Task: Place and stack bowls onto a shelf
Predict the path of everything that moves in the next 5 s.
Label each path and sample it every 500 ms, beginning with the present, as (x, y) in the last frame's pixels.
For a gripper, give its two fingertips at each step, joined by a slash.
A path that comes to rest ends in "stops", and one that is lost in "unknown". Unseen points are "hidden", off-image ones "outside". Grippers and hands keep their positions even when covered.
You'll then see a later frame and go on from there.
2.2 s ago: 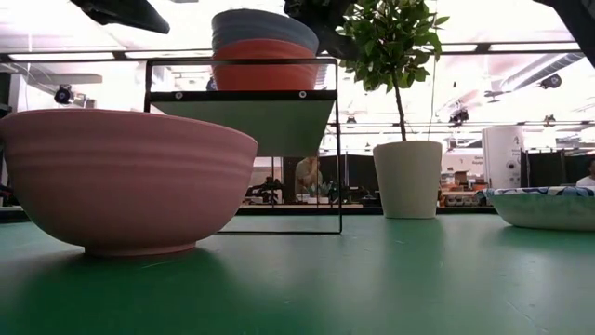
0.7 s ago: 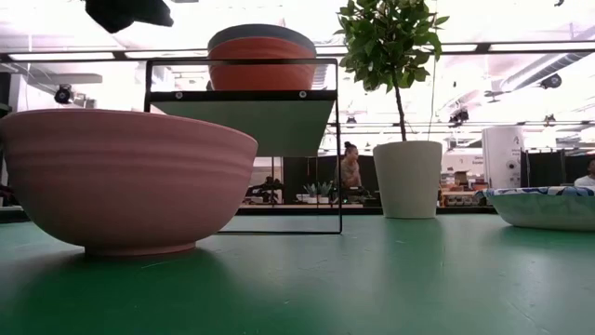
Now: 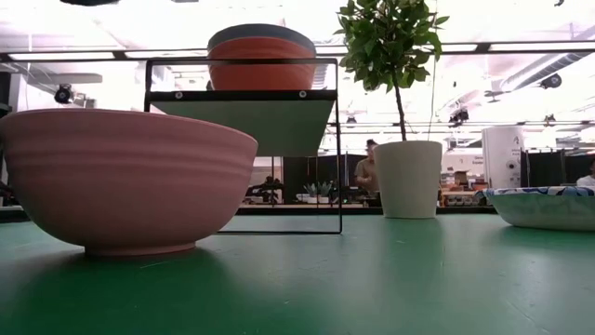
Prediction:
green bowl: hidden hidden hidden hidden (3, 61) hidden hidden hidden (259, 29) (258, 37) (258, 39)
robot's left gripper: (69, 3)/outside outside outside outside outside outside outside outside (241, 24)/(241, 24) (240, 30)/(238, 27) (243, 9)/outside

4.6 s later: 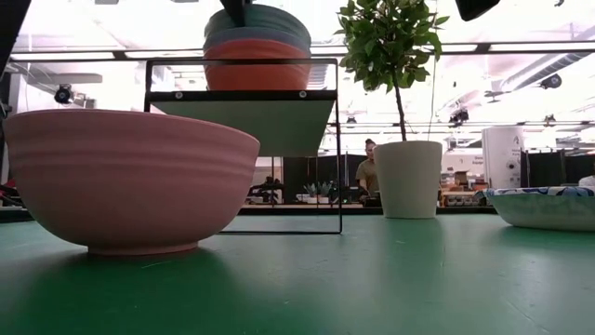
pink bowl: (131, 181) (131, 181) (131, 181) (131, 181) (131, 181) (131, 181) (131, 181) (131, 171) (128, 126) (125, 81) (123, 45)
robot's left gripper: (241, 30)/(237, 26) outside outside (254, 9)/(254, 7) outside outside outside (94, 59)/(38, 33) (94, 143)/(49, 146) (65, 155)/(63, 155) outside

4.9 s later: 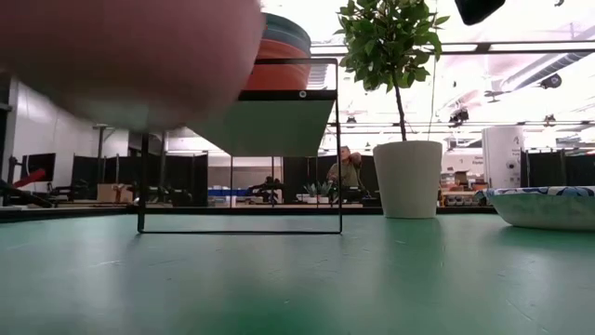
pink bowl: (123, 45) hidden (267, 2) (264, 9) (260, 21) (258, 31) (258, 33) stops
robot's left gripper: outside outside outside outside outside (251, 8)/(248, 5) outside outside outside outside outside
robot's right gripper: outside outside outside outside outside outside outside outside outside outside (481, 136)/(485, 139)

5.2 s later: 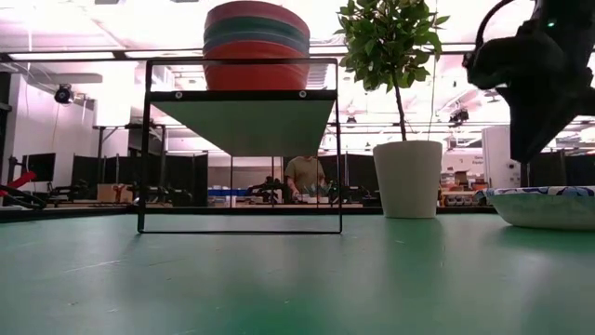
blue-patterned paper bowl: (554, 207) (555, 204) (525, 163) (434, 40) (384, 24) (333, 11) (296, 7) hidden (256, 2) hidden hidden
robot's left gripper: outside outside outside outside outside outside outside outside outside (258, 63)/(258, 63) (260, 71)/(259, 71)
robot's right gripper: (513, 170)/(518, 171) (511, 216)/(522, 214) (515, 170)/(515, 171) outside outside outside outside outside outside outside outside

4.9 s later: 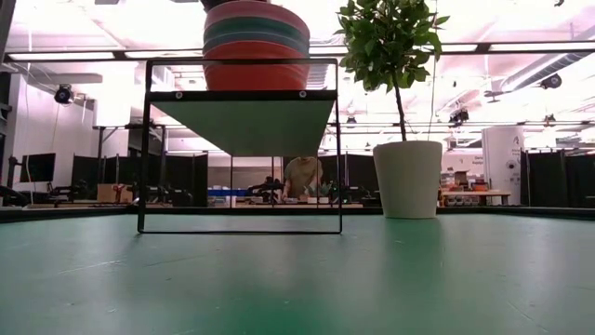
white paper bowl: hidden hidden hidden hidden hidden hidden hidden hidden hidden (392, 29) (343, 22)
robot's left gripper: (261, 70)/(260, 70) (264, 76)/(260, 76) (255, 64)/(250, 63) (220, 46)/(217, 38) (204, 30)/(200, 16) outside outside outside outside outside outside
robot's right gripper: outside outside outside outside outside (580, 29)/outside outside outside outside outside outside

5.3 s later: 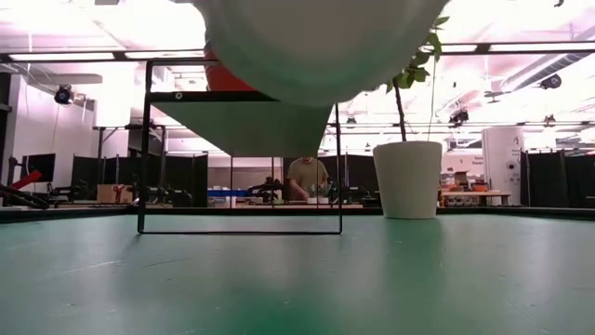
robot's left gripper: outside outside outside (243, 29)/(243, 29) (257, 55)/(257, 55) (262, 70)/(262, 72) (264, 56)/(263, 59) (252, 7)/outside (201, 9)/(197, 3) (158, 21)/(153, 15) (140, 30)/(135, 24)
robot's right gripper: outside outside outside outside outside outside outside outside (461, 10)/(445, 22) (489, 52)/(475, 61) (507, 52)/(496, 59)

